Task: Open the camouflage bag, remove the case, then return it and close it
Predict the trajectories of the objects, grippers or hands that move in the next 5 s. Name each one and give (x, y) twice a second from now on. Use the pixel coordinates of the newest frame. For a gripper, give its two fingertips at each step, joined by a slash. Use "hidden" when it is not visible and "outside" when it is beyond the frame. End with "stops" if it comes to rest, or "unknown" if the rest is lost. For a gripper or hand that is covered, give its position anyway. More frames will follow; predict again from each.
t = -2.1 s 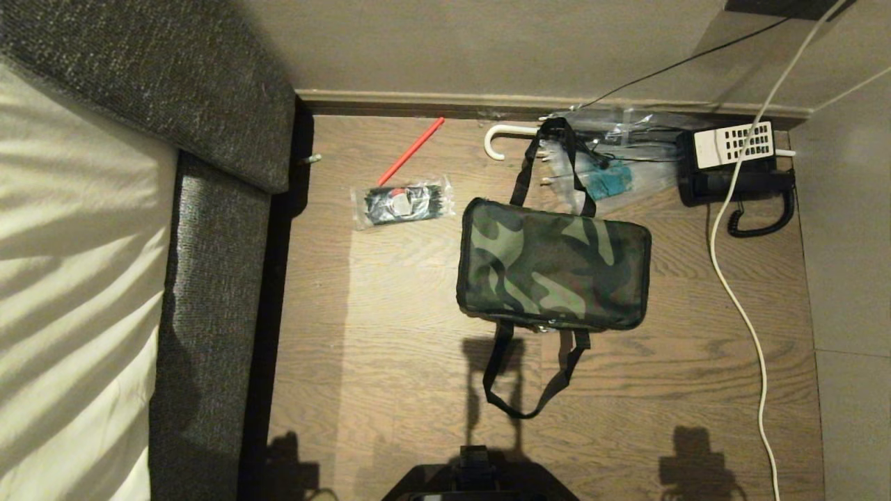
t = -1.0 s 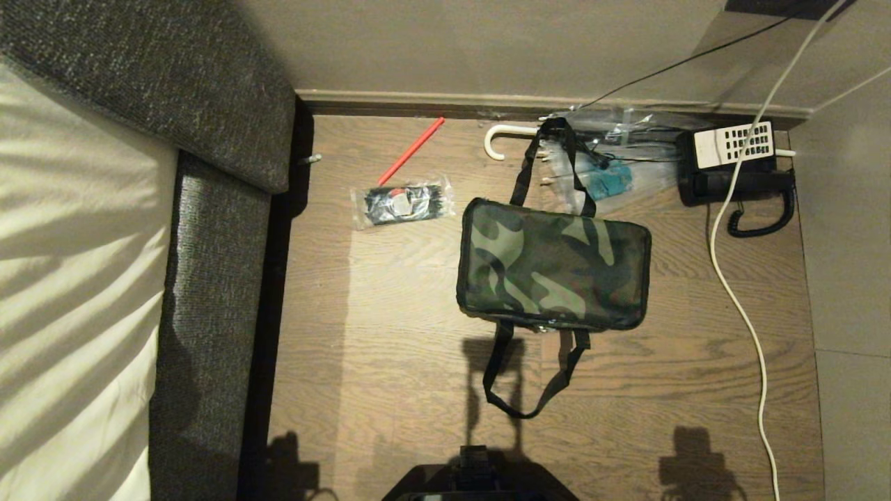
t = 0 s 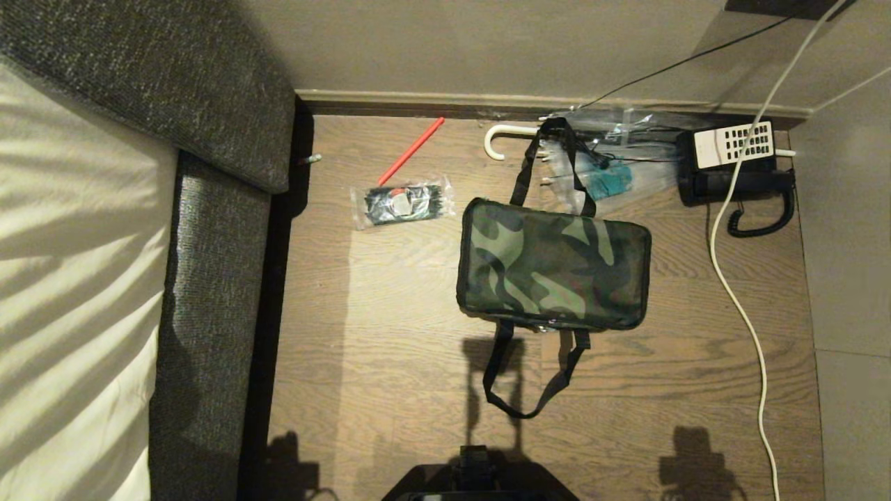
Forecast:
robot's right gripper: outside outside outside outside outside outside (702, 380)/(703, 380) (582, 352)/(583, 352) (547, 362)/(548, 362) (532, 357)/(556, 351) (516, 345)/(558, 337)

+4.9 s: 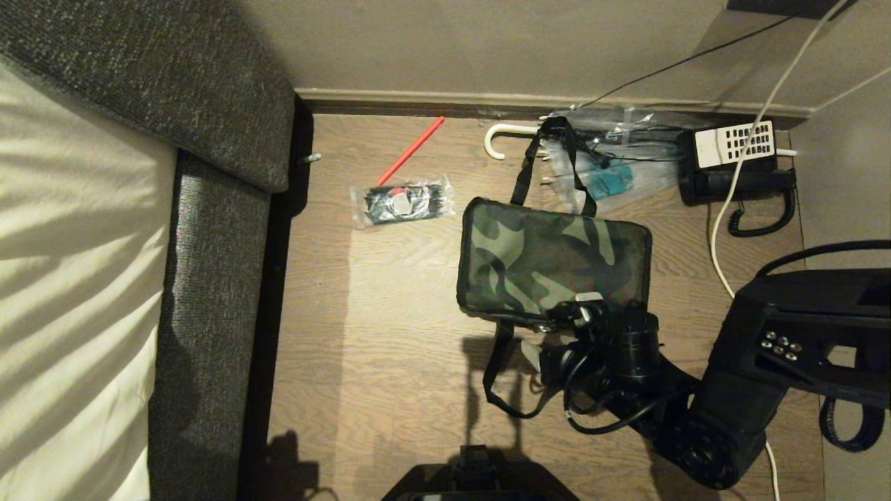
robot's right gripper: (519, 350)/(558, 342) (509, 344)/(556, 336) (512, 326)/(560, 320) (514, 328)/(557, 323) (533, 326)/(536, 326) (537, 324)/(541, 324) (554, 334)/(557, 334) (576, 346)/(579, 346) (601, 345)/(604, 344) (623, 341)/(626, 341) (641, 337)/(644, 336)

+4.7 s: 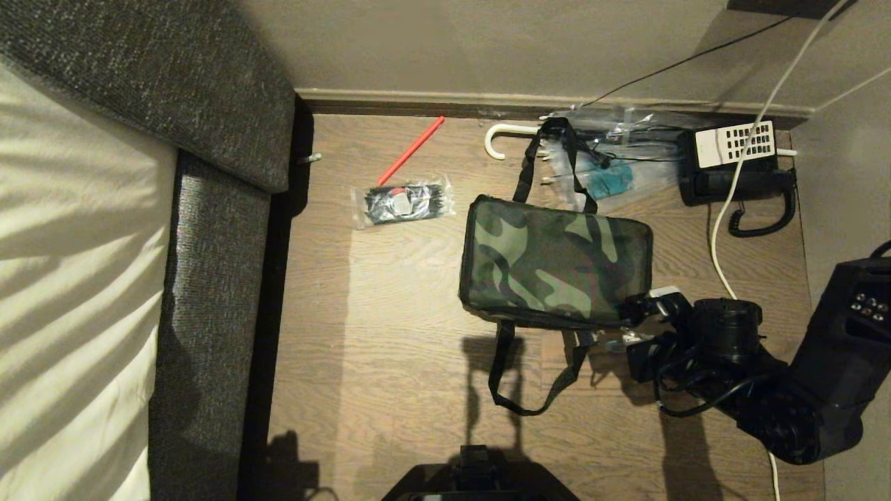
robot's right gripper: (629, 340)/(633, 339) (648, 337)/(652, 336) (658, 324)/(661, 323) (659, 316)/(662, 315) (669, 315)/(672, 314) (668, 305)/(671, 304) (667, 287)/(671, 286) (667, 276)/(670, 275) (667, 254)/(670, 254) (669, 240)/(672, 240) (668, 228)/(671, 228)

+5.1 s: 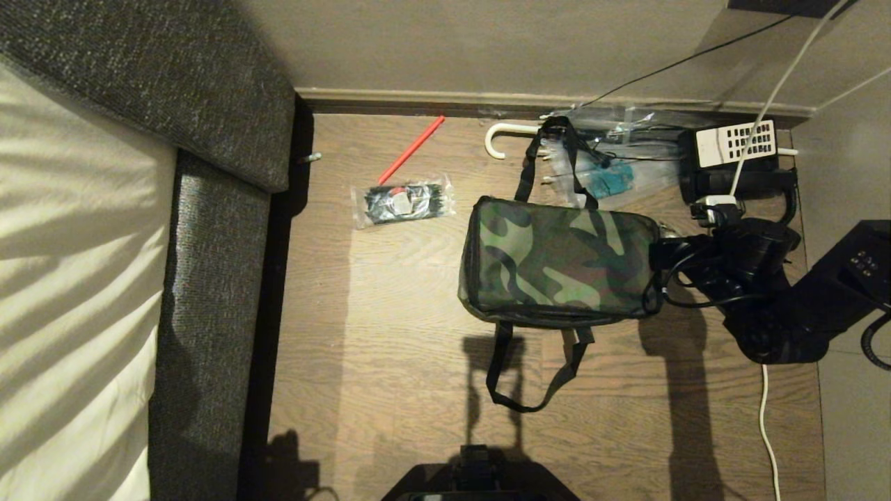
robot's right gripper: (667, 227)/(671, 227) (667, 216)/(670, 216) (666, 216)/(669, 216) (663, 227)/(666, 227) (664, 224)/(667, 225) (664, 210)/(668, 211) (659, 214)/(662, 215) (637, 226)/(640, 227) (625, 227)/(628, 228) (652, 225)/(655, 226) (660, 207)/(663, 208)

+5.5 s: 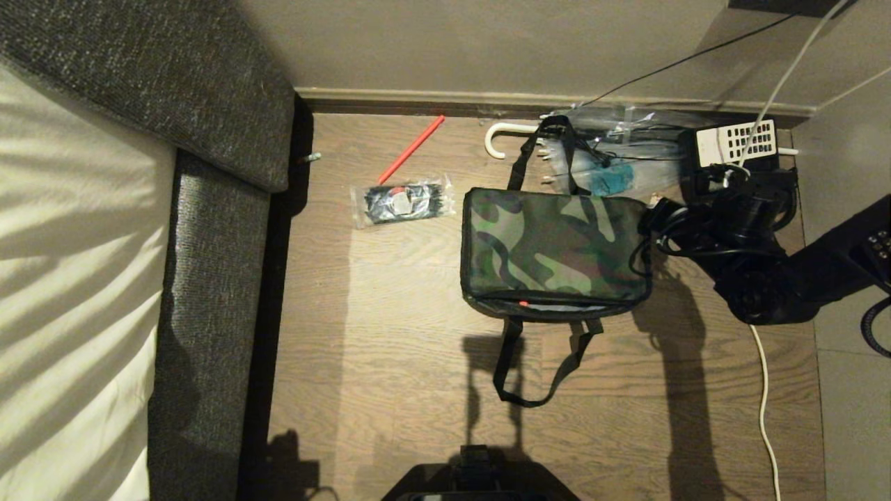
robot's right gripper: (659, 198)/(662, 199) (652, 195)/(655, 196) (649, 192)/(652, 193) (650, 186)/(652, 187) (649, 181)/(652, 182) (645, 180)/(656, 184) (645, 196)/(680, 205) (678, 217)/(727, 225) (679, 229)/(695, 234) (660, 281)/(662, 281) (664, 276)/(665, 276)

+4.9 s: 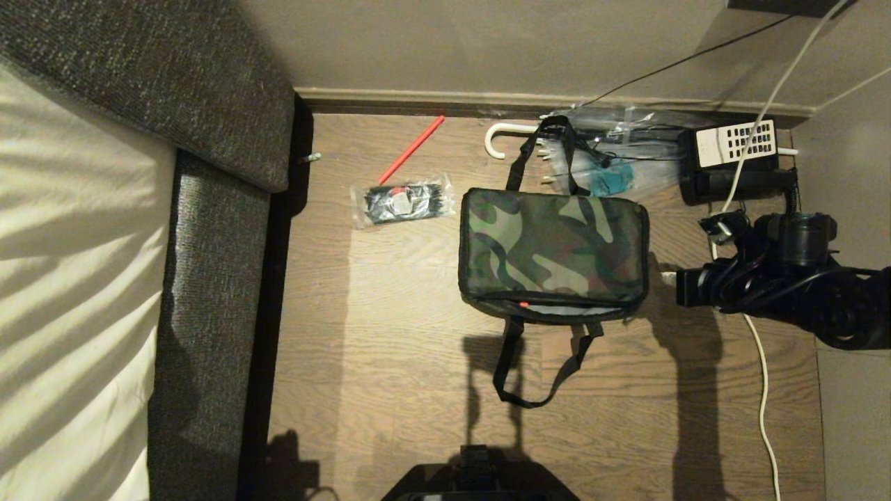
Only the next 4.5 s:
robot's right gripper: (665, 275)/(666, 275) (676, 276)/(677, 275) (652, 261)/(653, 261) (648, 258)/(656, 261) (640, 257)/(661, 266) (630, 254)/(654, 267) (611, 254)/(634, 272) (609, 240)/(630, 264) (619, 227)/(639, 254) (626, 217)/(642, 243)

